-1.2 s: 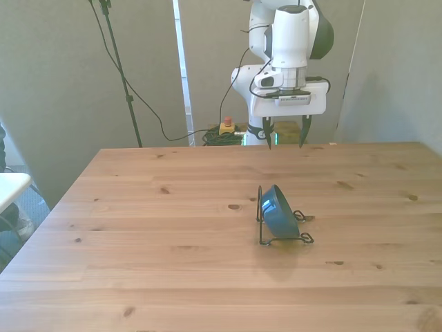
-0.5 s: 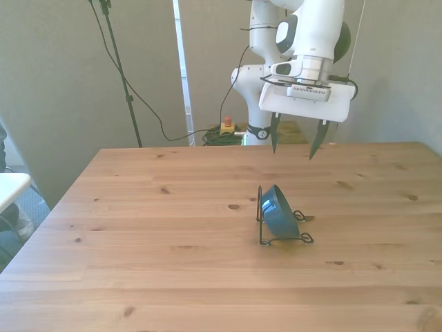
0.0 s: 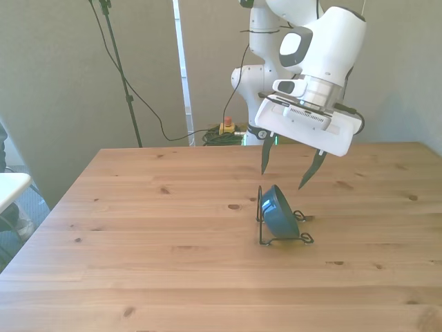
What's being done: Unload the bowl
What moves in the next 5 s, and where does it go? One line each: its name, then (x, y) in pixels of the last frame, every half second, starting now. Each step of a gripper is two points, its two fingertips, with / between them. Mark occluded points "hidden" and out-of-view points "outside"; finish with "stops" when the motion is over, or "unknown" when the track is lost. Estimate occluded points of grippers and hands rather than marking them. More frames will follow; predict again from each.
blue bowl: (280, 212) (280, 212) (280, 212) (280, 212) (280, 212) (288, 208) (301, 195) (308, 181) (314, 166) (303, 174) (302, 177)
gripper: (264, 173)/(298, 187) (260, 183)/(292, 200) (260, 183)/(290, 202) (263, 184)/(286, 201) (269, 189)/(279, 197) (272, 188)/(273, 189) (299, 173)/(299, 173) (321, 165)/(321, 165) (298, 159)/(298, 159) (278, 169)/(278, 169) (280, 173)/(280, 173)

